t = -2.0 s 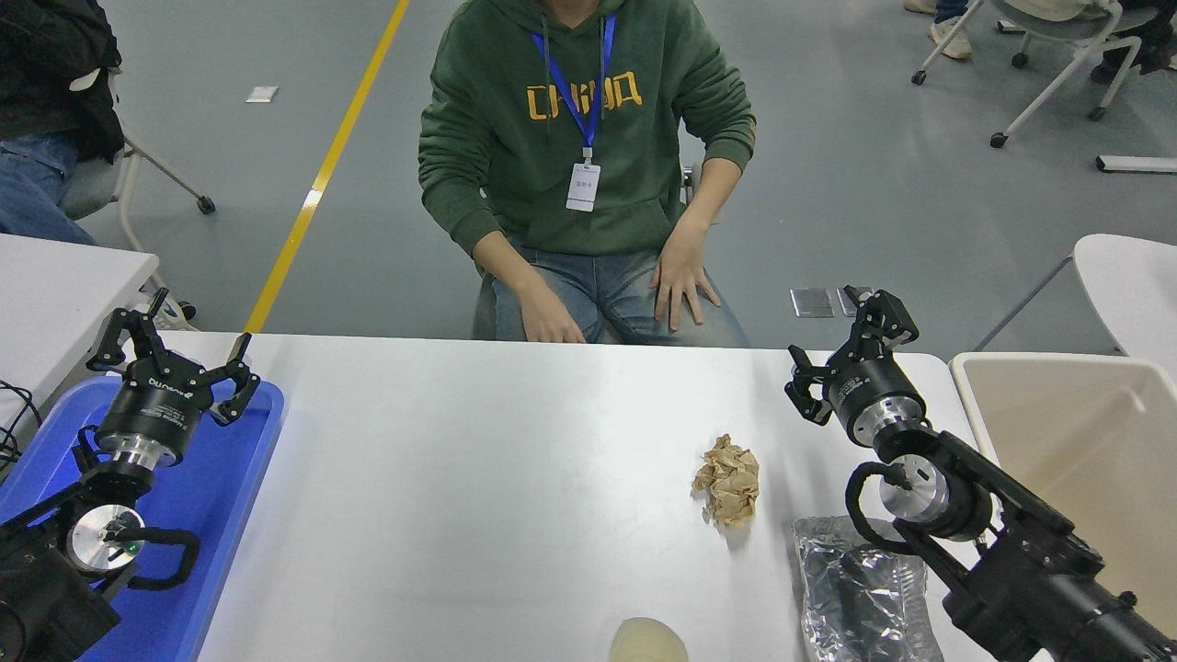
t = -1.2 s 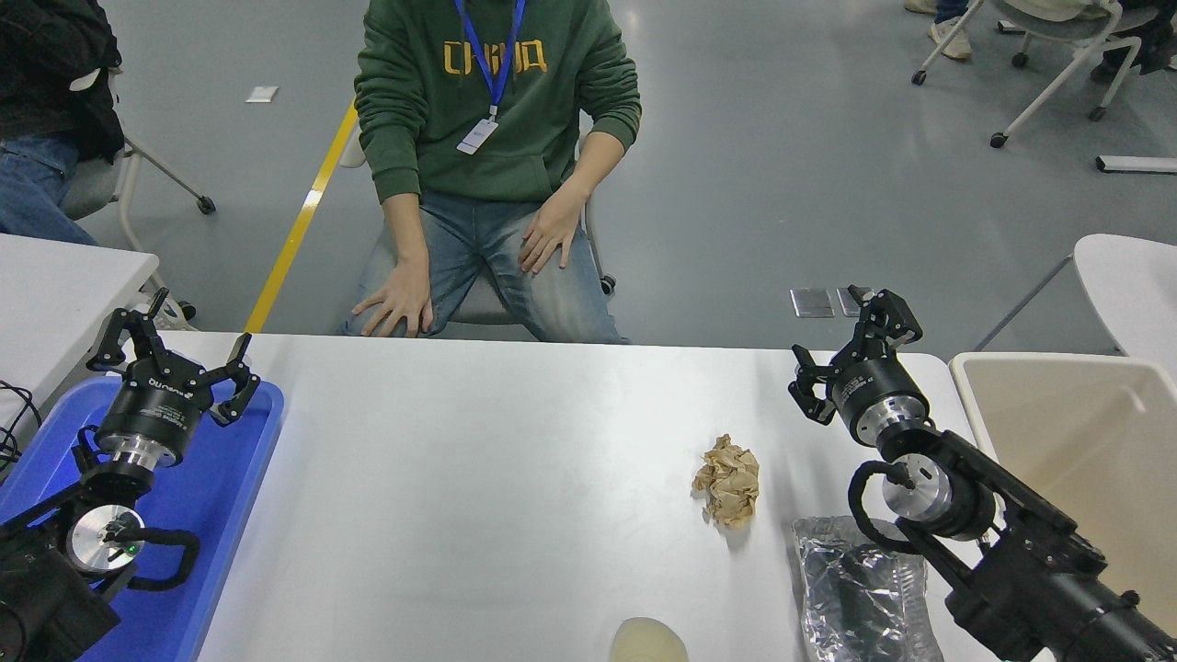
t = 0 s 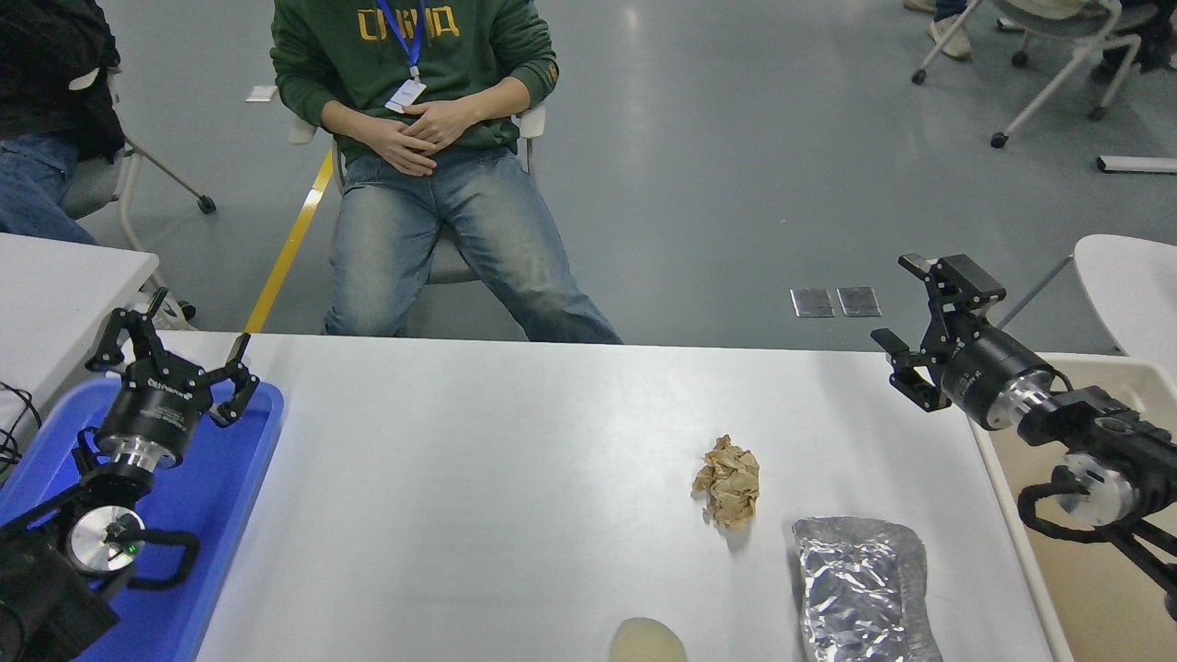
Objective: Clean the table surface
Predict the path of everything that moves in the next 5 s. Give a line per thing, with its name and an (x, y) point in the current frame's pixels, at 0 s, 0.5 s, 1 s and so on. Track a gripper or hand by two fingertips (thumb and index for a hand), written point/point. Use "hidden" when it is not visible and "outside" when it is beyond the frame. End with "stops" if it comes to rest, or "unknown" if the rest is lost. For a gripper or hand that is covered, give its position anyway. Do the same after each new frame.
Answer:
left hand: (438, 147)/(434, 167) (441, 134)/(441, 149) (434, 158)/(439, 170) (430, 169)/(438, 181) stops
right hand: (406, 109)/(399, 132) (394, 99)/(388, 121) (416, 33)/(405, 42) outside outside outside outside outside outside outside outside
robot's right gripper: (910, 252)/(879, 320) (851, 357)/(866, 414) (879, 467)/(924, 516) (804, 602)/(857, 626) outside outside outside outside outside outside outside

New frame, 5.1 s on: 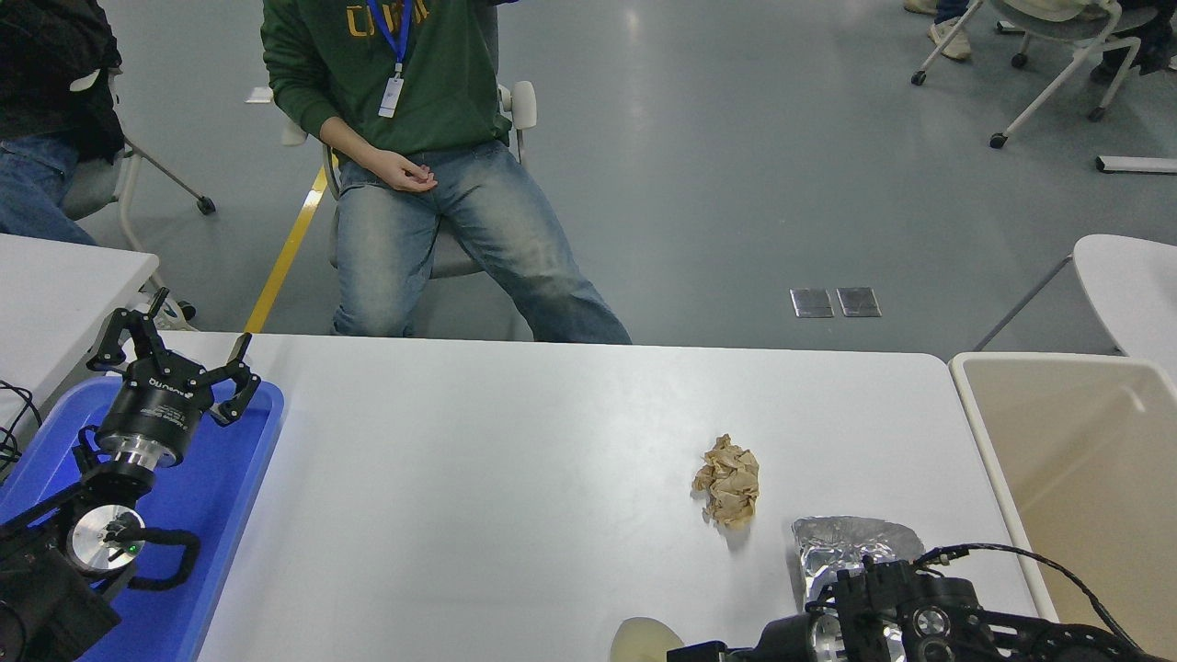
white paper cup: (647, 660) (669, 660) (700, 646) (797, 574) (907, 486) (1012, 422) (1089, 385) (1151, 378) (1175, 412) (1169, 487) (1121, 531)
right hand: outside outside outside outside outside outside outside (454, 18)/(447, 18) (390, 5)/(379, 0) outside outside
robot's right gripper: outside outside outside (790, 604)/(790, 604) (915, 497)/(915, 497) (1028, 429)/(1028, 429) (1087, 402)/(1087, 402) outside outside outside (1144, 547)/(1144, 547)

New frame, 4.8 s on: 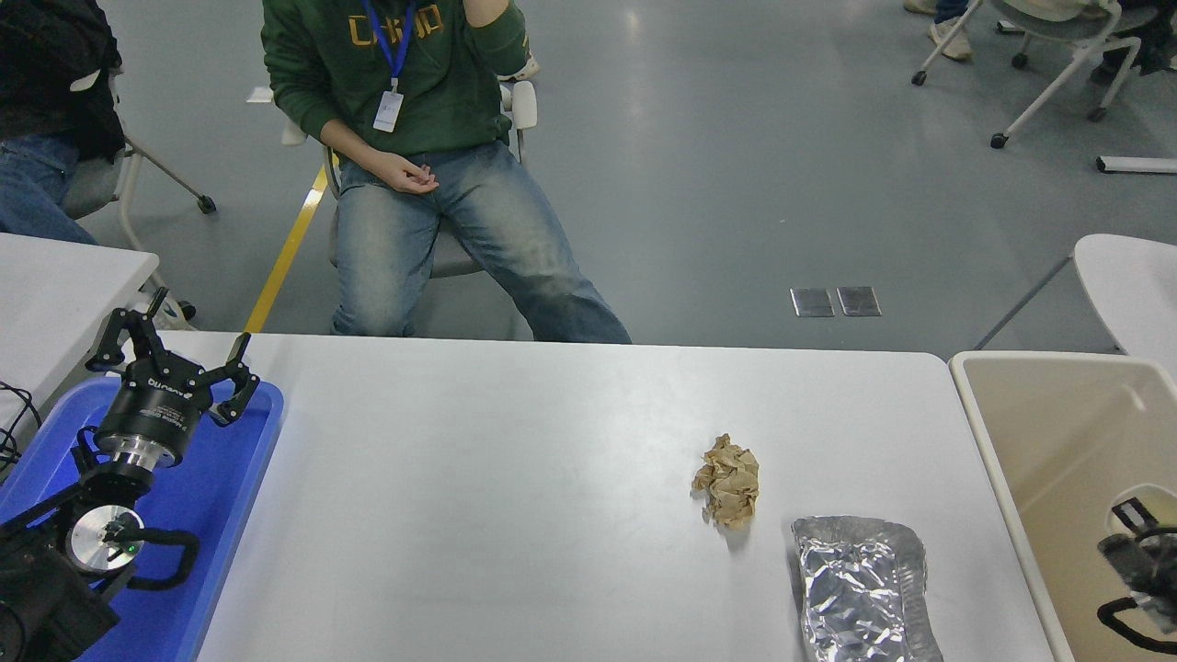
white paper cup: (1146, 513) (1087, 556) hidden hidden hidden hidden hidden hidden hidden hidden hidden
left hand: (430, 171)/(438, 184) (430, 171)/(438, 184) (430, 171)/(438, 184) (427, 172)/(436, 185) (425, 179)/(433, 193) (425, 180)/(432, 195) (412, 187)/(415, 209) (408, 238)/(397, 261) (433, 290)/(416, 314) (478, 311)/(472, 338) (464, 297)/(462, 317)
right hand: outside outside outside (394, 5)/(386, 5) (441, 169)/(445, 192) (449, 217)/(455, 243) (457, 223)/(464, 250) (466, 248)/(481, 274) (475, 279)/(495, 299) (488, 301)/(504, 320) (508, 304)/(521, 331)
robot's right gripper: (1164, 540)/(1164, 540) (1105, 523)/(1161, 594) (1115, 512)/(1158, 586) (1087, 402)/(1089, 474) (921, 306)/(893, 374) (837, 288)/(785, 345) (838, 289)/(777, 338) (837, 297)/(778, 346) (814, 300)/(784, 362) (813, 339)/(823, 398) (900, 399)/(943, 440)

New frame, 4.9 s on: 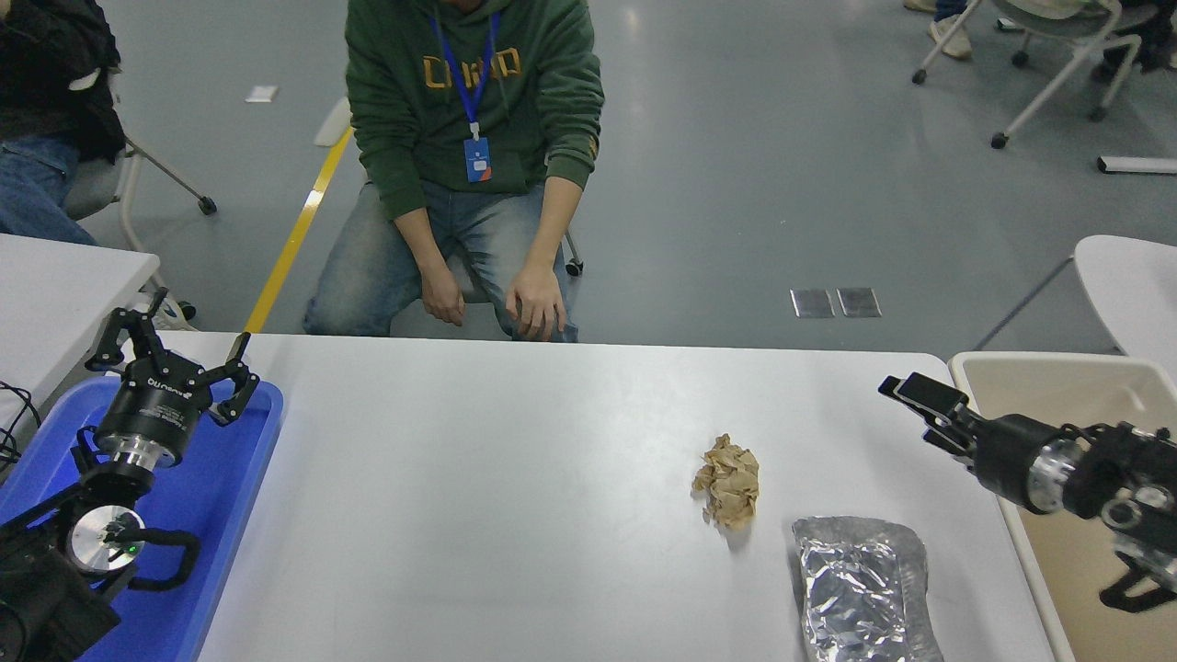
aluminum foil tray: (864, 596) (864, 596) (864, 596) (864, 596) (867, 596) (878, 596) (934, 588) (1030, 522) (1096, 440) (1125, 401) (1145, 383)
left hand: (460, 303)/(458, 324) (487, 263)/(481, 282) (511, 231)/(503, 251) (534, 212)/(525, 233) (544, 206)/(535, 228) stops
right hand: (509, 309)/(524, 336) (498, 276)/(505, 301) (499, 241)/(502, 262) (521, 220)/(523, 239) (533, 215)/(535, 235) stops
robot's right gripper: (880, 381)/(917, 425) (971, 528)/(1037, 546) (946, 625)/(1012, 626) (905, 635)/(970, 634) (884, 627)/(946, 627) (918, 633)/(918, 633) (964, 622)/(964, 622) (1039, 549)/(1039, 549) (1125, 462)/(1125, 462) (1166, 428)/(1166, 428) outside

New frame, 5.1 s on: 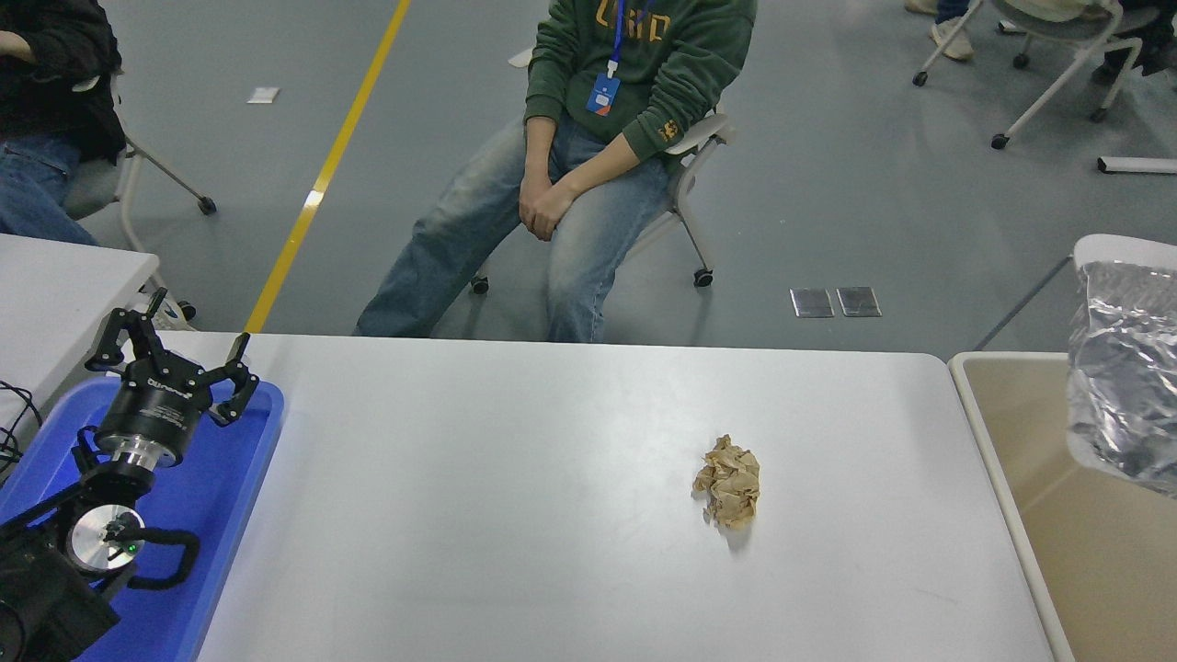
aluminum foil tray: (1151, 379) (1160, 384) (1159, 445) (1144, 474) (1115, 491) hidden hidden hidden hidden hidden hidden
robot's right gripper: outside outside outside (1164, 523)/(1164, 523) (1128, 532)/(1131, 536) (1121, 496)/(1156, 568) (1135, 449)/(1158, 521) (1051, 332)/(1033, 400) (911, 318)/(870, 378) (830, 316)/(779, 369) (818, 316)/(767, 370)

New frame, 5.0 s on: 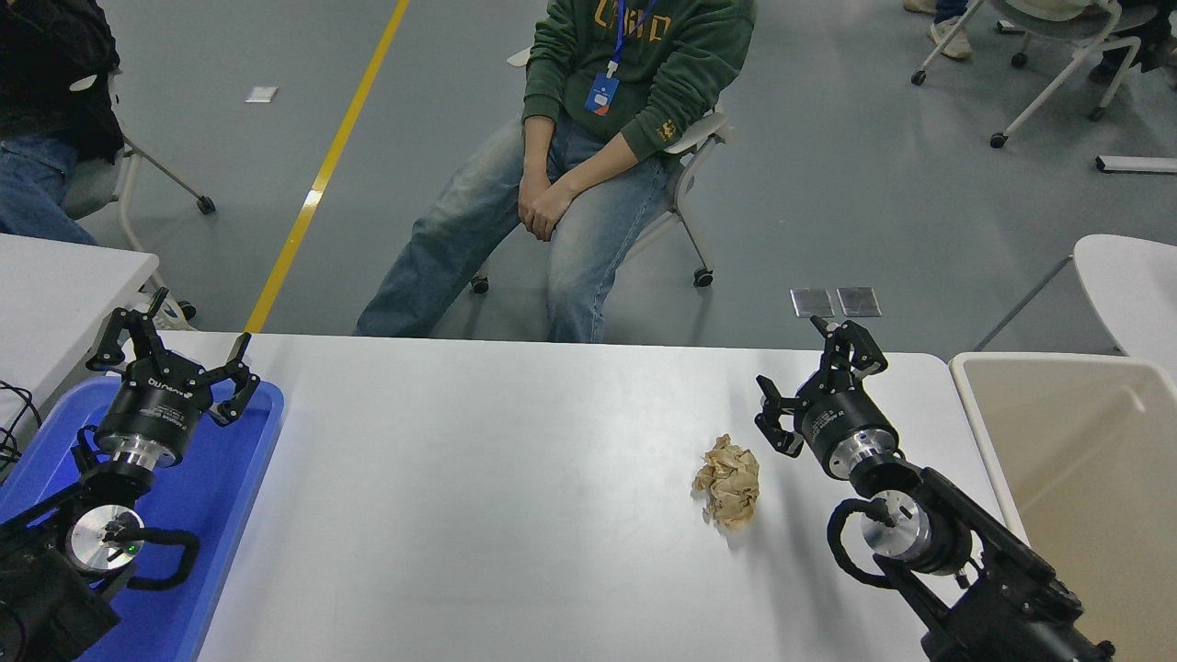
crumpled brown paper: (728, 482) (728, 482) (728, 482) (728, 482) (728, 482) (728, 482) (737, 485) (751, 461) (827, 374) (947, 279) (1010, 257)
robot's right gripper: (818, 314)/(768, 369) (761, 313)/(756, 377) (703, 380)/(750, 407) (676, 447)/(734, 436) (670, 460)/(726, 434) (694, 485)/(746, 452) (725, 480)/(725, 480) (736, 457)/(736, 457) (812, 373)/(812, 373) (949, 264)/(949, 264) (1000, 244)/(1000, 244)

